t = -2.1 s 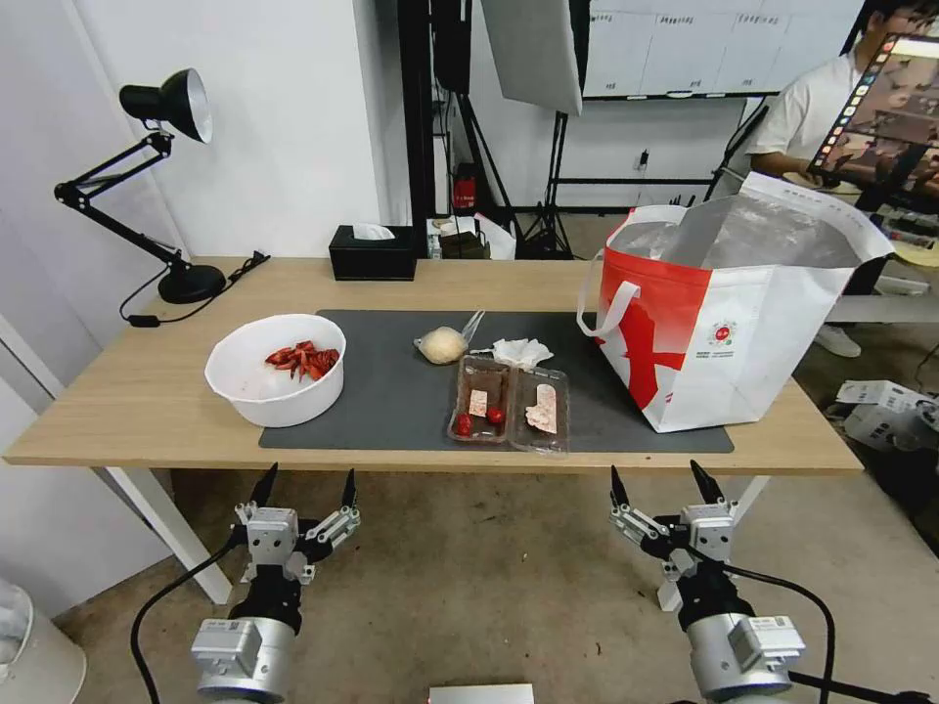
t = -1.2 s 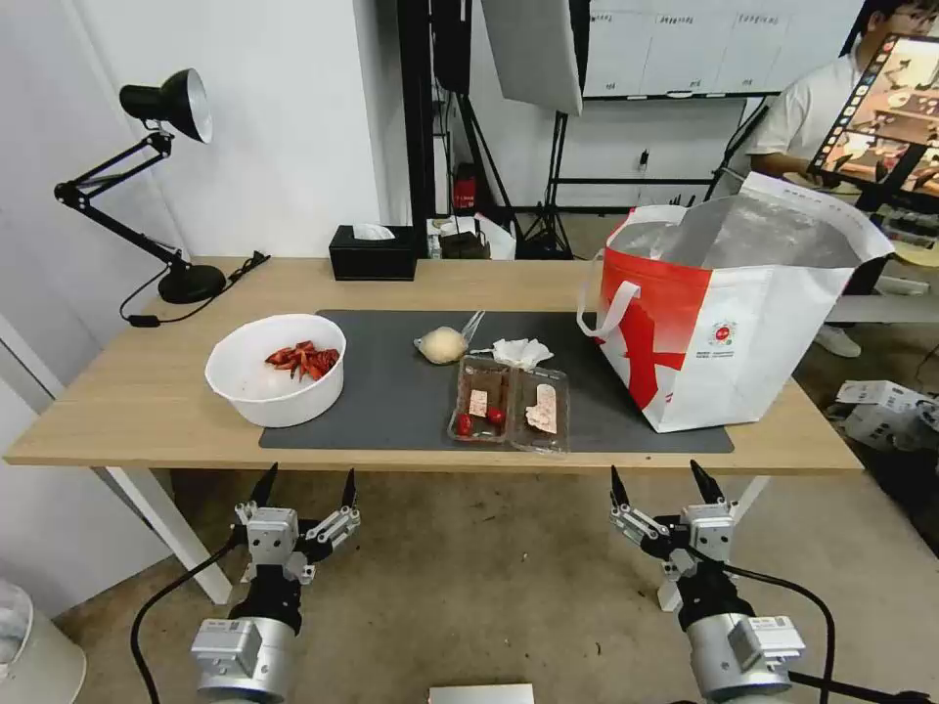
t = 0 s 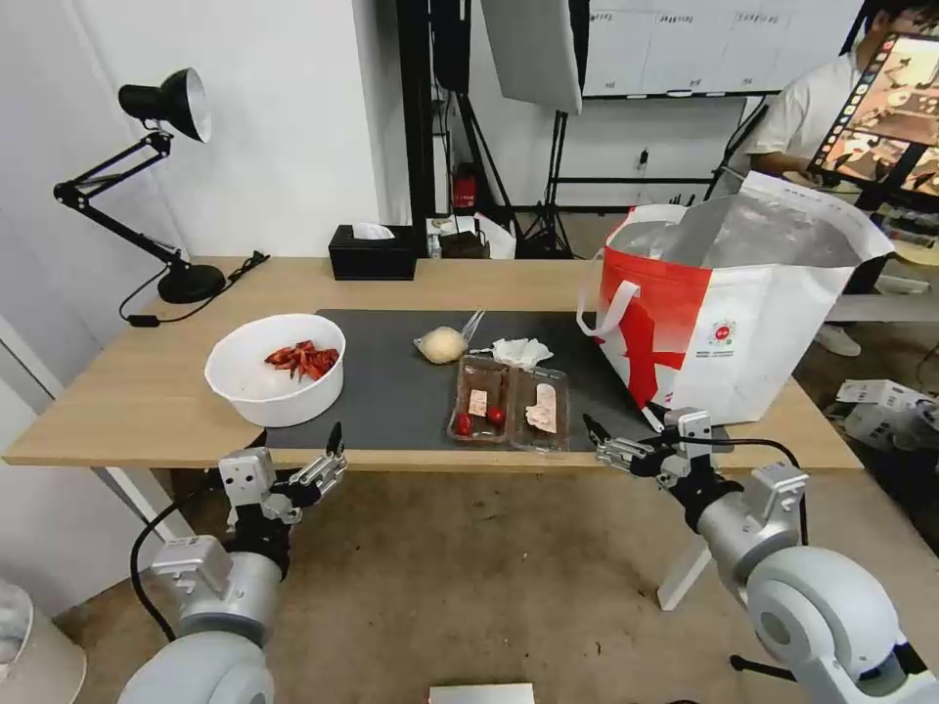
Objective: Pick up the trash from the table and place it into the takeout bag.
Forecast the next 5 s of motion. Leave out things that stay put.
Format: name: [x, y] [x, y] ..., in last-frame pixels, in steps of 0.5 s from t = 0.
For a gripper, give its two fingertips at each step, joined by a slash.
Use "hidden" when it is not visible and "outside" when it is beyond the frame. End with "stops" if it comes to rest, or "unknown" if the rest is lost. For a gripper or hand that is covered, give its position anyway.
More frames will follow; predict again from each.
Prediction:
clear plastic clamshell food box: [509, 403] [509, 403] [509, 403] [509, 403] [508, 403] [508, 402] [502, 400] [493, 397] [483, 394] stops
robot's left gripper: [262, 437]/[339, 425] [265, 449]/[342, 441] [254, 460]/[334, 452] [255, 462]/[333, 455] [254, 465]/[332, 458] [251, 470]/[330, 462] [250, 472]/[329, 464] [247, 474]/[327, 465] [244, 474]/[323, 465] [245, 465]/[324, 457] [276, 439]/[346, 429]
robot's right gripper: [649, 405]/[586, 417] [609, 422]/[565, 397] [544, 467]/[517, 419] [531, 456]/[508, 408] [526, 453]/[503, 404] [523, 453]/[501, 404] [530, 441]/[506, 394] [530, 381]/[487, 357] [488, 405]/[446, 376] [500, 335]/[452, 322] [478, 328]/[459, 341]

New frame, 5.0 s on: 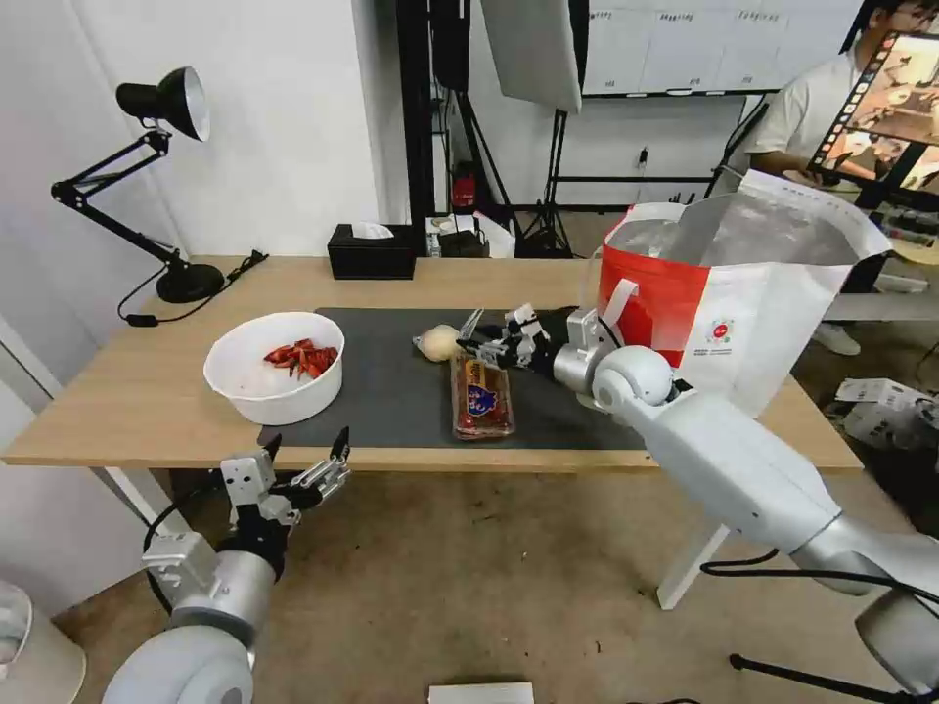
clear plastic clamshell food box: [481, 395] [481, 395] [481, 395] [481, 395] [481, 395] [481, 395] [481, 395] [481, 395] [477, 394] [469, 388] [456, 355]
robot's left gripper: [276, 439]/[346, 429] [285, 437]/[351, 425] [308, 421]/[368, 410] [384, 417]/[427, 402] [416, 419]/[457, 401] [430, 428]/[473, 408] [437, 426]/[479, 403] [442, 422]/[477, 400] [453, 416]/[464, 408] [458, 408]/[459, 408] [451, 380]/[451, 380]
robot's right gripper: [478, 328]/[459, 341] [471, 354]/[471, 354] [473, 368]/[472, 368] [471, 374]/[470, 374] [470, 372]/[469, 373] [470, 372]/[470, 372] [474, 371]/[474, 371] [475, 371]/[474, 371] [472, 369]/[472, 369] [477, 372]/[477, 372] [534, 319]/[527, 321]

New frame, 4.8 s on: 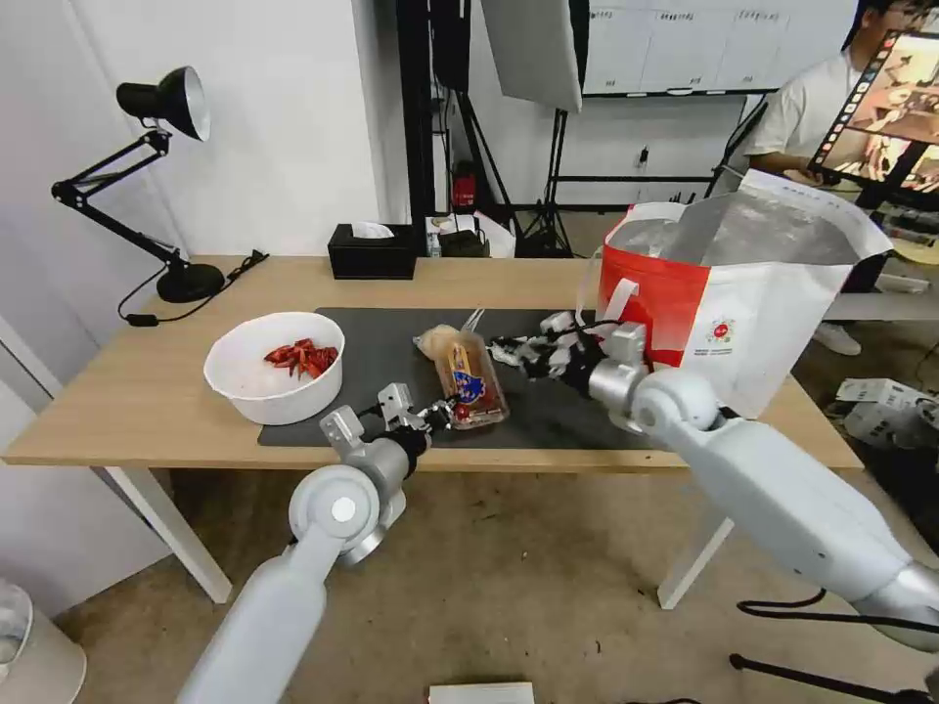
clear plastic clamshell food box: [468, 380] [437, 317] [503, 168] [662, 110] [715, 175] hidden hidden hidden hidden hidden hidden
robot's left gripper: [457, 397]/[457, 397] [428, 338]/[428, 337] [477, 192]/[478, 192] [651, 135]/[651, 135] [695, 184]/[703, 190] [675, 161]/[720, 186] [500, 215]/[567, 241] [350, 332]/[418, 353] [297, 423]/[368, 434] [302, 430]/[373, 441] [304, 433]/[374, 444]
robot's right gripper: [492, 342]/[492, 342] [585, 331]/[563, 336] [644, 417]/[582, 430] [653, 439]/[589, 448] [649, 442]/[585, 453] [650, 440]/[586, 452] [685, 428]/[616, 437] [687, 423]/[618, 433] [680, 441]/[611, 452] [674, 454]/[606, 465] [652, 452]/[586, 464]

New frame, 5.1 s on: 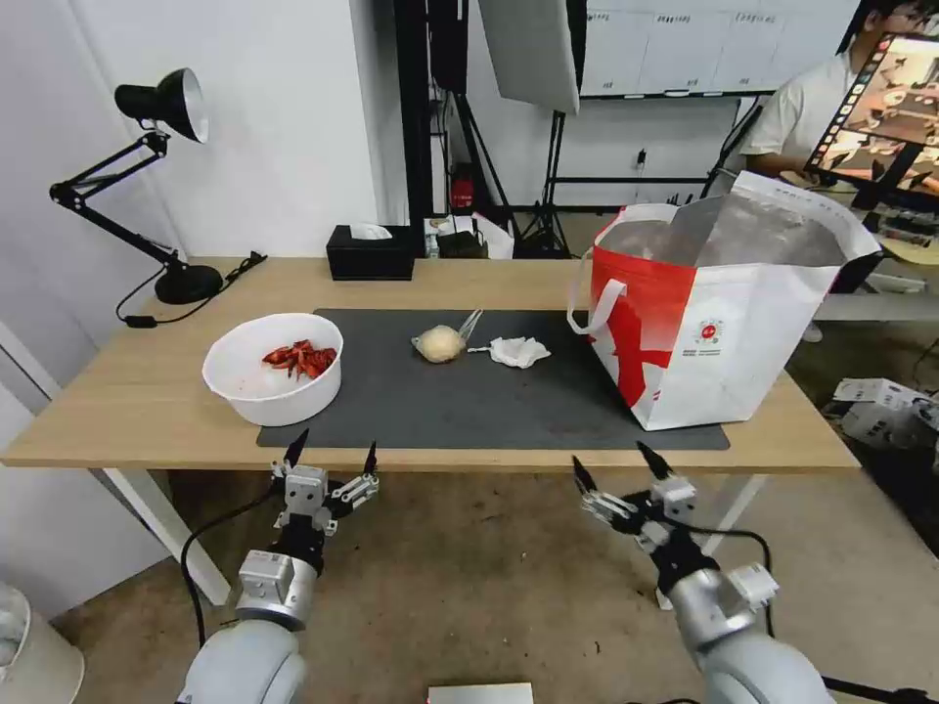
crumpled white tissue: [519, 352] [519, 352] [519, 352] [519, 352] [519, 349] [518, 347] [563, 284] [639, 181] [692, 204] [697, 227] hidden
robot's left gripper: [305, 433]/[375, 444] [306, 436]/[377, 447] [306, 439]/[376, 449] [300, 440]/[370, 450] [302, 443]/[373, 452] [311, 445]/[380, 455] [309, 447]/[380, 456] [321, 451]/[392, 460] stops
robot's right gripper: [636, 440]/[573, 454] [587, 367]/[532, 385] [551, 337]/[498, 352] [542, 335]/[491, 343] [540, 350]/[495, 356] [531, 353]/[511, 354] [543, 314]/[542, 314] [627, 178]/[626, 178] [715, 213]/[714, 213] [723, 223]/[697, 223] [719, 208]/[654, 205]

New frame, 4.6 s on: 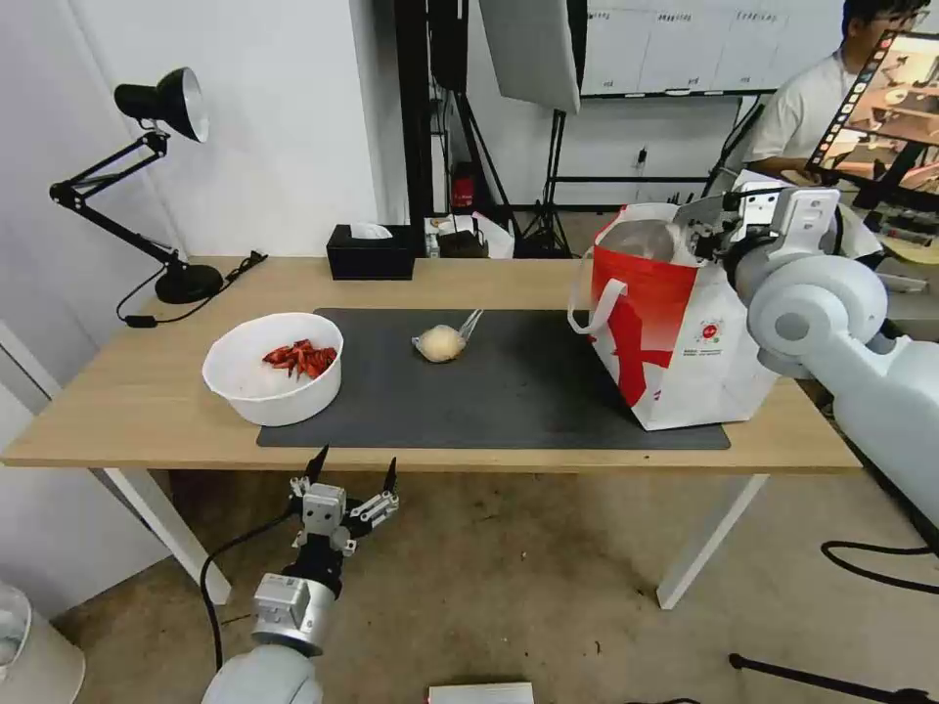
robot's left gripper: [325, 449]/[395, 461] [323, 445]/[394, 456] [306, 447]/[381, 454] [300, 453]/[374, 460] [304, 457]/[378, 466] [303, 459]/[377, 468] [311, 454]/[384, 465] [298, 460]/[372, 468] [286, 462]/[361, 469] [288, 463]/[362, 470] [291, 469]/[366, 477]
robot's right gripper: [727, 223]/[693, 223] [707, 200]/[639, 197] [644, 298]/[577, 320] [642, 426]/[579, 446] [638, 450]/[576, 469] [637, 447]/[575, 466] [605, 368]/[547, 385] [489, 280]/[439, 294] [450, 302]/[405, 319] [459, 323]/[415, 342] [451, 334]/[428, 342]

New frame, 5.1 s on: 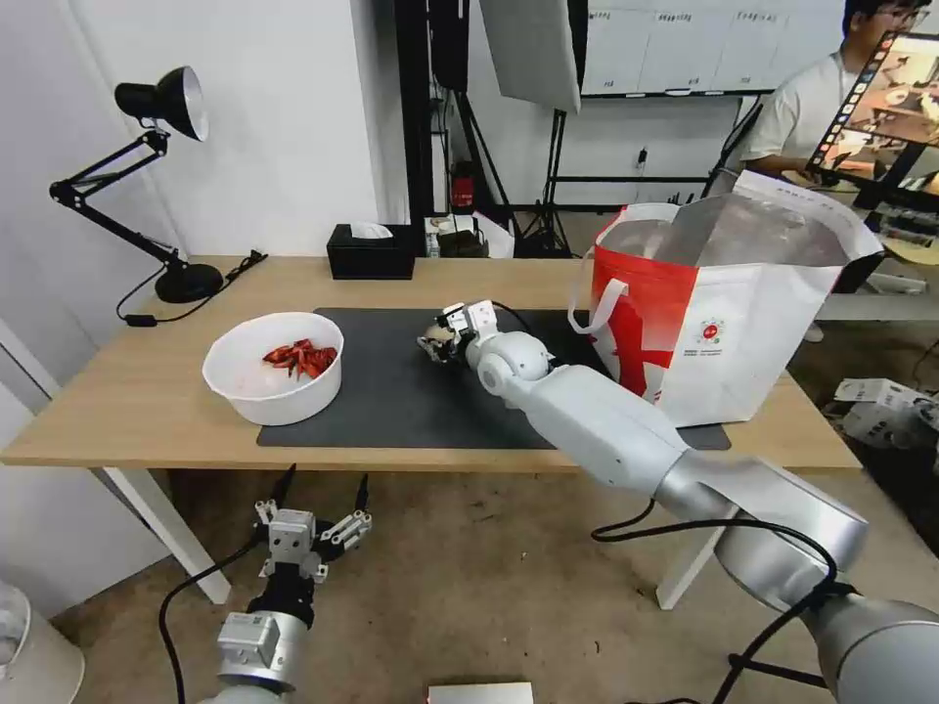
bun in clear plastic wrap: [443, 339] [532, 273] [620, 208] [691, 155] hidden hidden hidden hidden hidden hidden hidden
robot's left gripper: [292, 469]/[366, 477] [296, 470]/[372, 479] [300, 468]/[377, 478] [308, 469]/[385, 480] [311, 473]/[387, 486] [311, 474]/[387, 486] [310, 472]/[386, 484] [294, 465]/[375, 474] [282, 469]/[364, 475] stops
robot's right gripper: [452, 332]/[433, 339] [485, 287]/[481, 289] [557, 195]/[552, 198] [704, 162]/[698, 163] [734, 197]/[701, 201] [740, 200]/[670, 207] [730, 198]/[655, 202] [685, 220]/[611, 228] [646, 337]/[581, 352] [649, 408]/[587, 418] [652, 453]/[589, 463]

